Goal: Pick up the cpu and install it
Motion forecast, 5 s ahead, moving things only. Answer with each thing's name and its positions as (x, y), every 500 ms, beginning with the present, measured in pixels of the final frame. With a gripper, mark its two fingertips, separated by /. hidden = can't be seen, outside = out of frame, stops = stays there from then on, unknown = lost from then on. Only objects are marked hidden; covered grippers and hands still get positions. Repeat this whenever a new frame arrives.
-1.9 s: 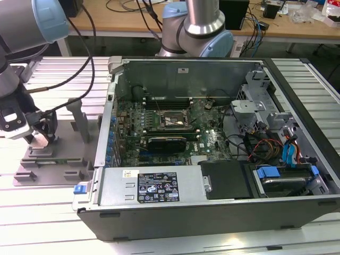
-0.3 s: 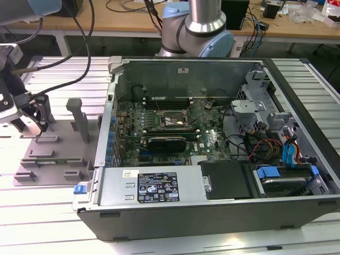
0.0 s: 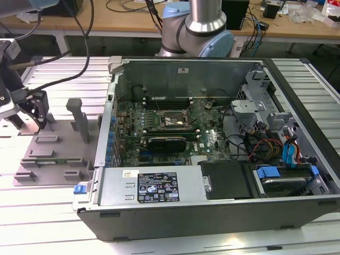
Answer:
silver square CPU: (29, 128) (27, 125) (25, 122) (22, 118) (20, 114) (15, 108) (9, 99) (5, 91) (4, 86) (2, 82) (1, 77)
gripper: (46, 130)/(27, 131) (44, 127)/(25, 127) (43, 124)/(23, 125) (40, 120)/(20, 121) (37, 115)/(16, 115) (34, 110)/(13, 111) (30, 104)/(8, 104) (24, 94)/(1, 95) (19, 86)/outside (15, 80)/outside (14, 79)/outside

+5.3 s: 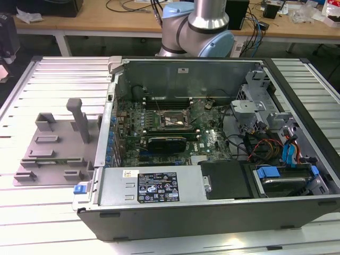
silver square CPU: (0, 74) (2, 74) (6, 73) (16, 74) (24, 74) (30, 74) (38, 74) (48, 73) (58, 73) (68, 73) (76, 73)
gripper: (17, 79)/outside (24, 79)/outside (28, 79)/(4, 79) (35, 79)/(10, 79) (44, 78)/(20, 79) (50, 78)/(26, 79) (57, 78)/(33, 79) (67, 78)/(43, 79) (77, 78)/(54, 79) (86, 78)/(63, 79) (92, 78)/(68, 78)

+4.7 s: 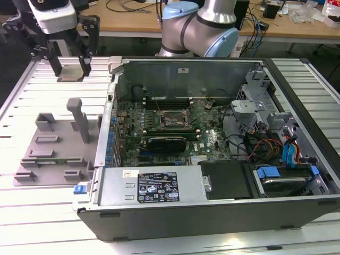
silver square CPU: (71, 73) (79, 73) (88, 73) (101, 73) (109, 73) (119, 73) (129, 73) (139, 75) (149, 77) (159, 79) (168, 83)
gripper: (88, 78)/(65, 78) (97, 78)/(74, 78) (107, 77)/(84, 78) (114, 78)/(91, 78) (126, 78)/(103, 78) (133, 78)/(110, 78) (141, 78)/(119, 78) (150, 78)/(127, 78) (161, 79)/(138, 79) (171, 82)/(149, 83) (180, 87)/(158, 88)

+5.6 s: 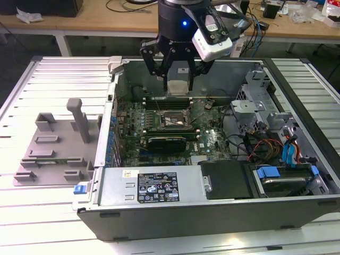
silver square CPU: (178, 88) (185, 91) (186, 94) (184, 96) (183, 95) (180, 95) (178, 95) (176, 94) stops
gripper: (187, 90)/(166, 91) (196, 93)/(176, 94) (195, 96)/(175, 97) (194, 97)/(175, 98) (192, 97)/(173, 97) (190, 96)/(172, 97) (187, 96)/(169, 97) (184, 96)/(167, 96) stops

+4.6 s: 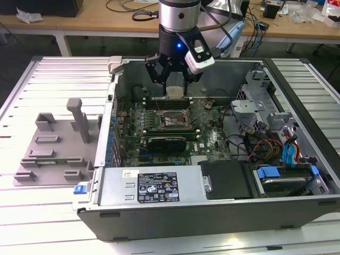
gripper: (183, 94)/(166, 95) (183, 94)/(166, 95) (183, 94)/(166, 95) (184, 95)/(167, 94) (184, 96)/(167, 94) (184, 97)/(167, 94) (184, 99)/(168, 93) (183, 99)/(169, 93) (183, 100)/(169, 93) stops

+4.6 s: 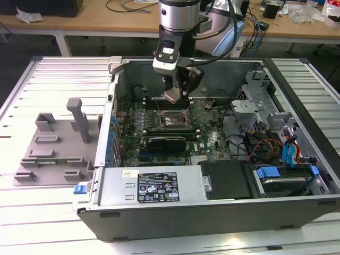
silver square CPU: (173, 96) (173, 96) (173, 96) (173, 96) (173, 96) (172, 96) (172, 97) (173, 98) (173, 100) (173, 102) (174, 103)
gripper: (182, 101)/(170, 93) (181, 102)/(170, 93) (181, 102)/(171, 93) (180, 103)/(172, 93) (179, 103)/(172, 93) (178, 104)/(173, 93) (177, 104)/(173, 93) (178, 106)/(174, 94) (178, 108)/(175, 96) (178, 110)/(175, 98) (177, 111)/(175, 100)

